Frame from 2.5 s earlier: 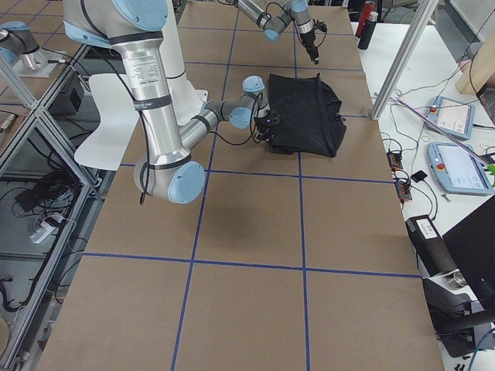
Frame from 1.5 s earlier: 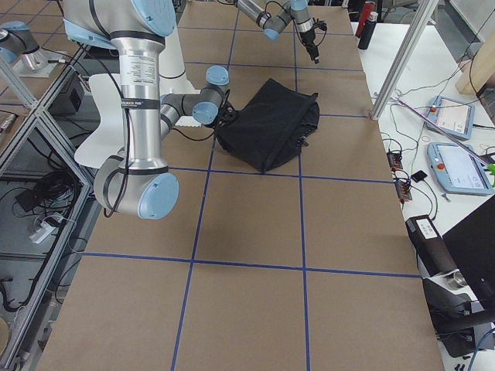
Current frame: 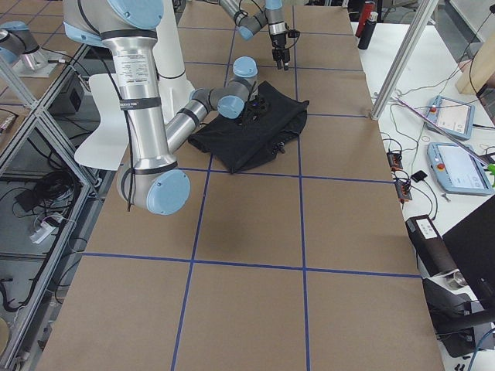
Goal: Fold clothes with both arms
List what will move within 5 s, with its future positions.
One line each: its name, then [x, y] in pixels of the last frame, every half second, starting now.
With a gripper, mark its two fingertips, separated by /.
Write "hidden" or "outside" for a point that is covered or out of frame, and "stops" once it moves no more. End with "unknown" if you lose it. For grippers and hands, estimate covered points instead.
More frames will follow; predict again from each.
black garment: [251, 128] [251, 128] [251, 128] [260, 124] [276, 118] [292, 112] [296, 113] stops
robot's left gripper: [279, 70]/[285, 71] [262, 81]/[269, 83] [261, 84]/[266, 86] [266, 84]/[266, 84] [292, 77]/[292, 77] [330, 78]/[330, 78] [344, 80]/[344, 80] [333, 72]/[338, 75] [312, 60]/[315, 62] [302, 48]/[301, 52] [300, 46]/[299, 50]
robot's right gripper: [258, 113]/[243, 125] [278, 114]/[264, 127] [280, 115]/[267, 128] [281, 116]/[268, 129] [282, 116]/[268, 129] [283, 118]/[269, 131] [287, 118]/[274, 131] [282, 111]/[270, 124] [266, 108]/[261, 120] [250, 111]/[251, 119] [245, 115]/[248, 120]

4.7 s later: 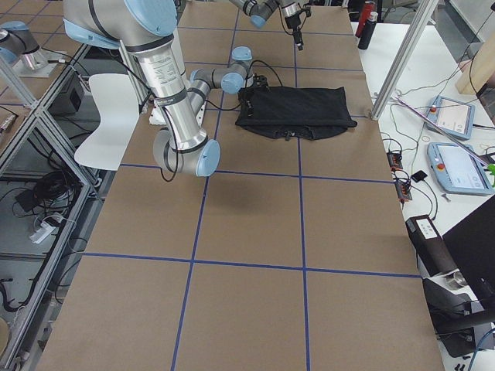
robot's right gripper: [246, 111]/[249, 118] [245, 117]/[248, 121] [246, 119]/[248, 122] [245, 119]/[247, 122] [246, 120]/[246, 120] [245, 124]/[245, 124] [242, 128]/[242, 128] [242, 121]/[244, 125] [245, 117]/[243, 125] [246, 123]/[240, 130] [248, 126]/[241, 133]

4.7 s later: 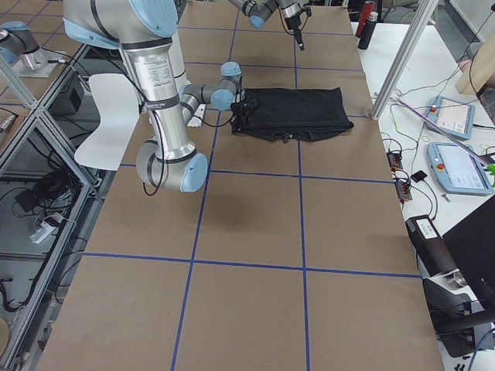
robot's left gripper: [301, 47]/[302, 51] [301, 47]/[302, 51] [301, 47]/[302, 51] [301, 47]/[302, 51] [301, 47]/[302, 51] [300, 46]/[302, 49] [280, 57]/[285, 57] [248, 73]/[255, 74] [235, 83]/[242, 85] [231, 88]/[235, 89] [230, 89]/[233, 90]
robot's right gripper: [247, 125]/[241, 132] [248, 126]/[241, 133] [247, 126]/[241, 133] [247, 127]/[242, 133] [245, 129]/[245, 129] [245, 124]/[244, 125] [240, 124]/[240, 125] [236, 123]/[235, 123] stops

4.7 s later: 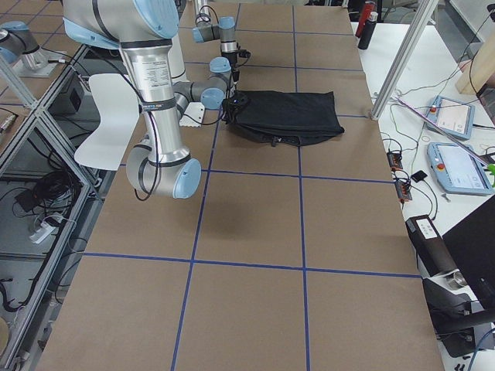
robot's left gripper: [230, 88]/[234, 90] [229, 90]/[232, 91] [228, 90]/[231, 91] [229, 90]/[229, 90] [226, 86]/[226, 86] [218, 77]/[218, 77] [216, 79]/[216, 79] [214, 87]/[217, 88] [214, 90]/[217, 91] stops
robot's right gripper: [235, 123]/[234, 124] [235, 123]/[234, 124] [235, 123]/[234, 123] [235, 122]/[234, 123] [235, 121]/[234, 122] [228, 115]/[228, 115] [224, 113]/[223, 114] stops

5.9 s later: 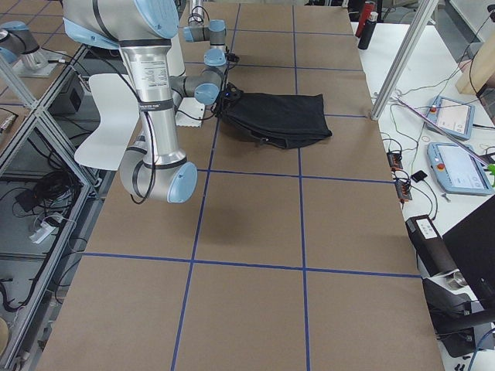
black garment: [276, 119] [276, 119] [276, 119] [278, 118] [281, 118] [285, 118] [290, 119] [294, 119] [297, 119] stops
robot's left gripper: [217, 92]/[220, 93] [219, 92]/[219, 92] [218, 87]/[218, 87] [217, 76]/[217, 76] [235, 69]/[235, 69] [272, 69]/[272, 69] [295, 71]/[295, 71] [305, 75]/[305, 75] [309, 77]/[309, 77] [328, 76]/[330, 77] [325, 68]/[333, 68]
robot's right gripper: [224, 114]/[223, 115] [224, 114]/[223, 115] [224, 113]/[224, 114] [222, 109]/[222, 109] [235, 106]/[234, 106] [271, 108]/[270, 109] [297, 113]/[296, 113] [308, 115]/[307, 116] [313, 120]/[312, 120] [330, 127]/[325, 132] [342, 121]/[331, 133]

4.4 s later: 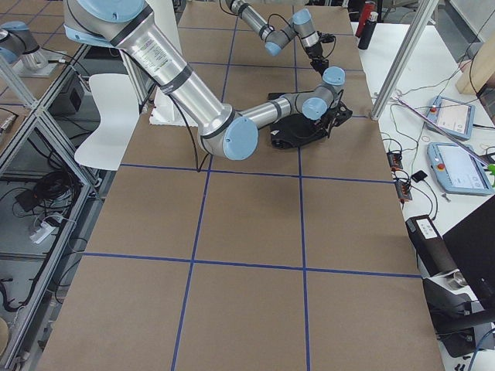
robot's left gripper: [325, 78]/[325, 78] [328, 69]/[335, 69] [312, 57]/[316, 58] [296, 33]/[293, 39] [286, 6]/[280, 13] outside/[271, 0] outside outside outside outside outside
robot's right gripper: [325, 128]/[322, 130] [341, 121]/[330, 132] [338, 133]/[328, 148] [311, 169]/[309, 189] [283, 211]/[284, 234] [267, 227]/[267, 252] [264, 228]/[265, 253] [261, 227]/[263, 253] [257, 224]/[261, 250] [258, 219]/[262, 244] [259, 218]/[263, 243]

